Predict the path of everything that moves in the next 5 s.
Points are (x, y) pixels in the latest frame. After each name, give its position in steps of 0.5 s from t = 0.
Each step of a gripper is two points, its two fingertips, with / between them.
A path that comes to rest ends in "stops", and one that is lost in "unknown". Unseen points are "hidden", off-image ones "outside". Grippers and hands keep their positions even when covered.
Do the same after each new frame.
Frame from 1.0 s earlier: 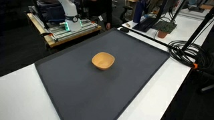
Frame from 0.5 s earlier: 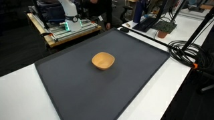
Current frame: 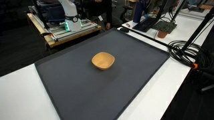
gripper: outside (96, 9)/(103, 6) (100, 18)/(106, 14) (101, 25)/(108, 24) (97, 37)/(102, 38) (97, 41)/(103, 41) (99, 45)/(102, 45) (98, 50)/(101, 49) (101, 51)/(103, 51) (104, 57)/(105, 56) (105, 57)/(105, 57)

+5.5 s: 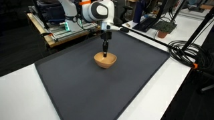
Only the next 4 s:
wooden bowl: (105, 60) (105, 60) (105, 57) (106, 53) (106, 54) (106, 54) (106, 54) (106, 55) (105, 58)
gripper: (105, 57)/(105, 57) (105, 57)/(105, 57) (105, 54)/(105, 54) (106, 51)/(106, 51) (106, 51)/(106, 51) (106, 51)/(106, 51) (106, 51)/(106, 51) (106, 52)/(106, 52) (105, 56)/(105, 55)

